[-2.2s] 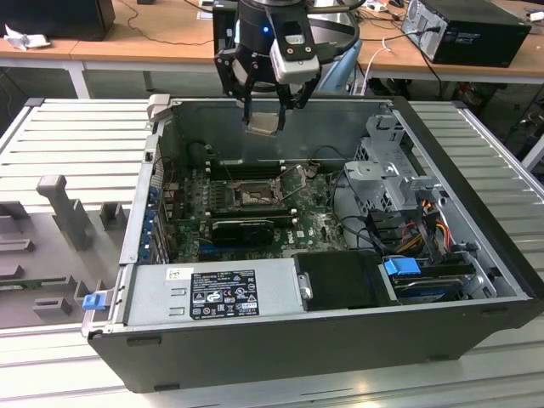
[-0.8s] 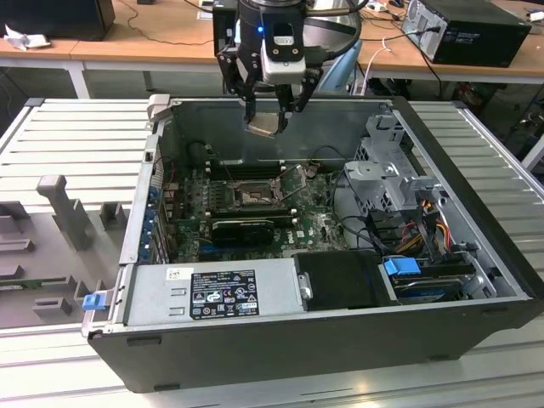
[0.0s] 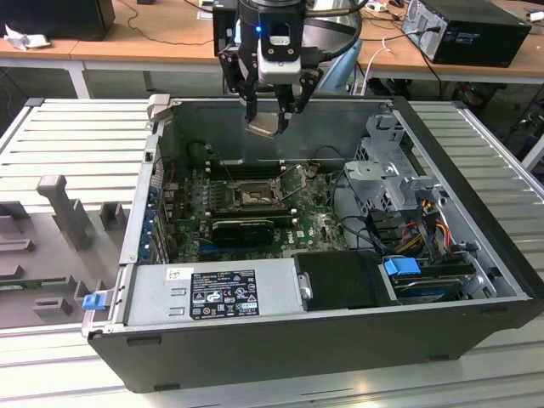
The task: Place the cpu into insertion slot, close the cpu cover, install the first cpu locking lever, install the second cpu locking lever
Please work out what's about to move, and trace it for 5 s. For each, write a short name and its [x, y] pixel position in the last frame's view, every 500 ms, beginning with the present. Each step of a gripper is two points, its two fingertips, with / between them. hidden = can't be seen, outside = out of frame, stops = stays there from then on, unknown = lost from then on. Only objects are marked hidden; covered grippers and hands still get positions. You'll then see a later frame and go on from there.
square silver CPU: [264, 125] [265, 126] [265, 127] [265, 128] [266, 129] [266, 131] [266, 132] [267, 134] [267, 136] stops
gripper: [280, 132]/[254, 123] [281, 133]/[255, 123] [281, 134]/[256, 123] [281, 136]/[258, 124] [281, 138]/[260, 125] [280, 141]/[262, 126] [279, 143]/[262, 128] [278, 145]/[264, 129] [278, 147]/[266, 130] stops

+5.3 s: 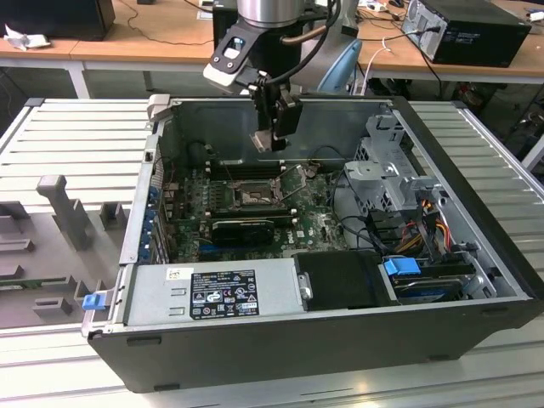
square silver CPU: [267, 140] [267, 142] [267, 145] [268, 147] [267, 150] [266, 154] [265, 159] [262, 165] [260, 171] [259, 176] [258, 180]
gripper: [277, 152]/[266, 135] [276, 153]/[266, 136] [276, 155]/[268, 137] [274, 158]/[269, 140] [274, 162]/[269, 144] [274, 165]/[269, 147] [272, 171]/[269, 153] [268, 176]/[265, 158] [266, 181]/[264, 163] [264, 187]/[263, 169] [263, 193]/[262, 175]

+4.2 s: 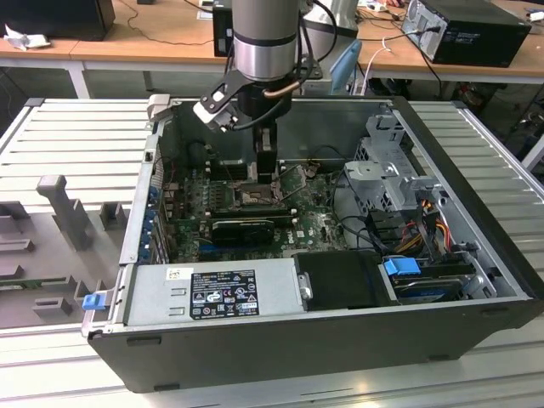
square silver CPU: [259, 173] [258, 178] [257, 182] [256, 186] [255, 189] stops
gripper: [265, 184]/[264, 166] [264, 189]/[262, 171] [262, 195]/[262, 177] [260, 198]/[260, 181] [260, 198]/[258, 180] [259, 201]/[256, 184] [258, 203]/[256, 186] stops

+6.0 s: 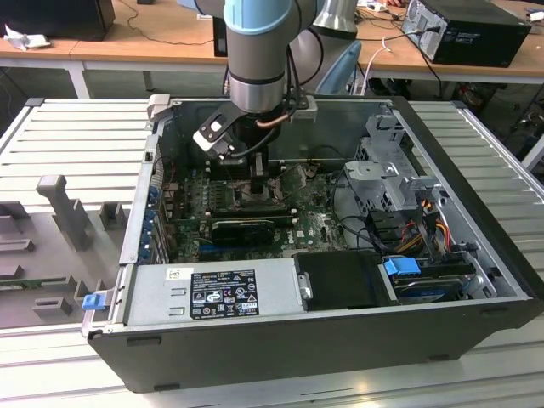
gripper: [257, 195]/[257, 188] [257, 190]/[257, 189] [257, 188]/[257, 188] [261, 188]/[261, 188] [265, 188]/[265, 187] [267, 175]/[267, 175] [278, 175]/[278, 175] [283, 174]/[283, 174] [290, 172]/[290, 172] [297, 169]/[297, 169] [313, 170]/[313, 170]

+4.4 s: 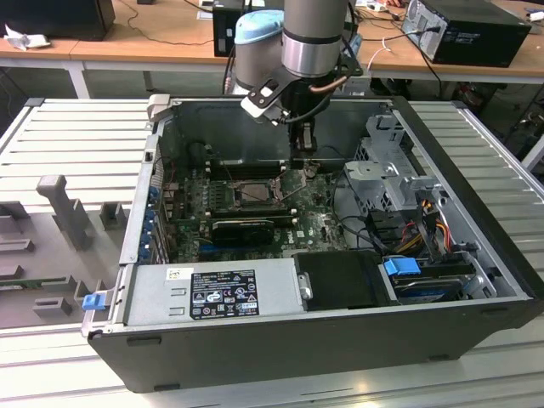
metal CPU socket cover: [291, 182] [291, 182] [291, 182] [290, 181] [289, 180] [287, 179] [285, 179] [283, 178] [282, 178] stops
gripper: [296, 169]/[296, 169] [309, 169]/[309, 169] [317, 175]/[317, 175] [314, 177]/[314, 177] [307, 178]/[307, 177] [304, 178]/[304, 177] [302, 178]/[302, 177] [299, 178]/[299, 178] [296, 178]/[296, 178] [294, 178]/[294, 178] [292, 178]/[292, 178]

